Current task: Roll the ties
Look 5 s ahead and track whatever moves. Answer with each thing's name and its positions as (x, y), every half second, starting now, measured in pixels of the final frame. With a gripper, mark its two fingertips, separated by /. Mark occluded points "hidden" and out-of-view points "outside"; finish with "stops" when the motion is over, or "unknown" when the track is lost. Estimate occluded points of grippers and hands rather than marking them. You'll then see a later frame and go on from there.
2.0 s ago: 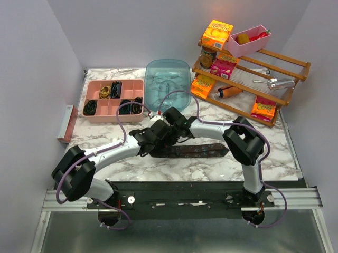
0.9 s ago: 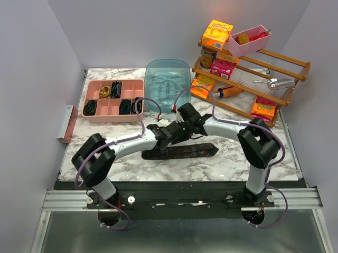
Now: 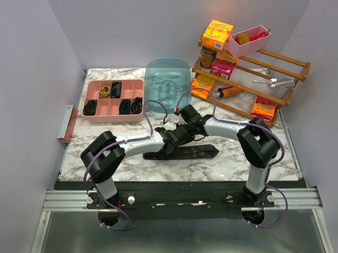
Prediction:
robot's left gripper: (150, 149)/(157, 151) (154, 149)/(164, 152) (148, 146)/(161, 147) (152, 154)/(154, 154) (152, 155)/(153, 155) (151, 155)/(154, 155) (153, 157)/(155, 157) (158, 168)/(158, 168) stops
robot's right gripper: (176, 145)/(176, 145) (175, 145)/(175, 145) (167, 139)/(167, 139) (159, 139)/(159, 139) (158, 147)/(158, 147) (161, 152)/(161, 152) (160, 149)/(160, 149) (151, 139)/(151, 139) (154, 145)/(154, 145) (158, 151)/(158, 151) (158, 149)/(158, 149)

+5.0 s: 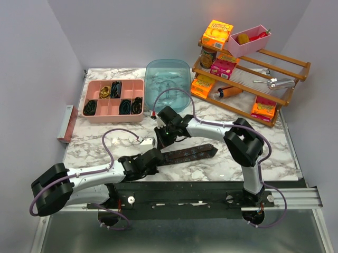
robot's left gripper: (156, 167)/(156, 167) (157, 169)/(157, 169) (154, 163)/(167, 166) (152, 159)/(166, 161) (152, 159)/(166, 161) (151, 158)/(165, 161) (144, 156)/(160, 155) (140, 155)/(152, 149) (143, 158)/(152, 152) (146, 160)/(152, 155) (150, 157)/(155, 154)
robot's right gripper: (158, 149)/(158, 149) (169, 142)/(169, 142) (199, 138)/(208, 139) (207, 142)/(215, 143) (209, 143)/(209, 143) (209, 146)/(209, 146) (184, 141)/(184, 141) (158, 146)/(158, 146) (156, 151)/(156, 151) (159, 155)/(159, 155) (160, 156)/(160, 156)

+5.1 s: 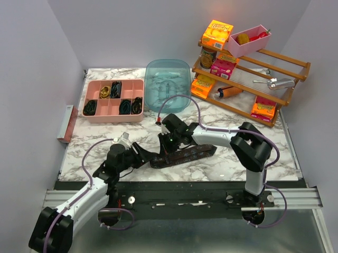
dark floral tie: (182, 157) (184, 157) (185, 159) (183, 159) (183, 161) (182, 164) (182, 165) (182, 166) (182, 166) (182, 165) (182, 161)
robot's left gripper: (151, 157)/(155, 154) (154, 157)/(156, 155) (152, 156)/(154, 156) (152, 154)/(154, 154) (156, 151)/(159, 151) (158, 151)/(161, 151) (158, 153)/(161, 153) stops
robot's right gripper: (160, 156)/(160, 156) (161, 155)/(161, 155) (162, 152)/(162, 152) (164, 154)/(164, 154) (164, 156)/(164, 156) (162, 158)/(162, 158) (161, 159)/(161, 159) (166, 158)/(166, 158) (176, 168)/(176, 168) (177, 167)/(177, 167) (178, 164)/(178, 164)

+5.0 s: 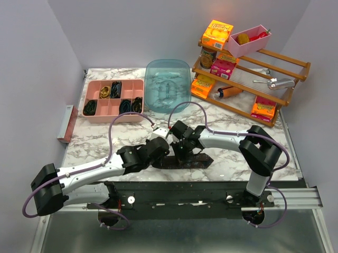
dark floral tie: (182, 161) (184, 159) (187, 158) (187, 157) (187, 157) stops
robot's left gripper: (158, 155)/(161, 156) (161, 156)/(164, 157) (167, 156)/(170, 157) (167, 154)/(176, 155) (166, 152)/(182, 153) (146, 148)/(162, 145) (135, 151)/(150, 146) (139, 153)/(154, 148) (149, 155)/(162, 151) (160, 156)/(169, 153) (163, 157)/(170, 155)
robot's right gripper: (178, 164)/(178, 164) (179, 162)/(179, 162) (180, 158)/(180, 158) (184, 154)/(184, 154) (183, 152)/(183, 152) (170, 148)/(170, 148) (161, 157)/(161, 157) (167, 155)/(167, 155) (172, 155)/(172, 155) stops

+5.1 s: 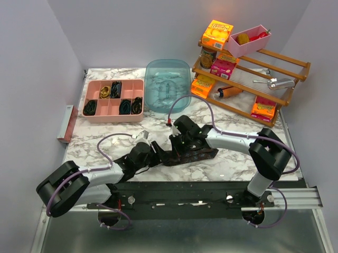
dark floral tie: (190, 155) (190, 155) (189, 156) (185, 155) (184, 155) (183, 155) (181, 155) (179, 155) (177, 156) (174, 157) hidden
robot's left gripper: (163, 158)/(170, 155) (167, 156)/(170, 154) (164, 155)/(167, 154) (163, 151)/(167, 151) (165, 151)/(170, 151) (164, 150)/(169, 151) (164, 149)/(168, 149) (162, 147)/(166, 147) (160, 149)/(164, 150) (158, 149)/(161, 150) (158, 150)/(164, 154)
robot's right gripper: (173, 155)/(173, 155) (174, 155)/(174, 155) (177, 153)/(177, 153) (177, 155)/(177, 155) (176, 157)/(176, 157) (172, 157)/(172, 157) (170, 156)/(170, 156) (170, 154)/(170, 154) (177, 145)/(177, 145) (187, 144)/(187, 144) (190, 143)/(190, 143)

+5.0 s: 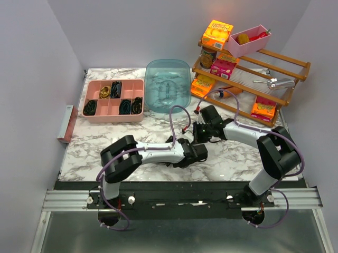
dark floral tie: hidden hidden hidden (172, 157) (173, 157) (173, 157) (172, 156) (169, 152) (167, 150) stops
robot's left gripper: (158, 150)/(164, 154) (165, 152)/(175, 157) (162, 145)/(178, 149) (144, 146)/(160, 144) (148, 155)/(161, 151) (156, 156)/(164, 153) (159, 155)/(163, 154) (155, 151)/(160, 150) (153, 147)/(159, 146) (157, 144)/(164, 145) (154, 142)/(161, 144)
robot's right gripper: (190, 143)/(190, 143) (190, 143)/(190, 143) (185, 143)/(185, 143) (169, 148)/(169, 148) (165, 151)/(165, 151) (165, 152)/(165, 152) (166, 152)/(166, 152) (166, 150)/(166, 150) (169, 153)/(169, 153) (169, 153)/(169, 153) (177, 147)/(177, 147)

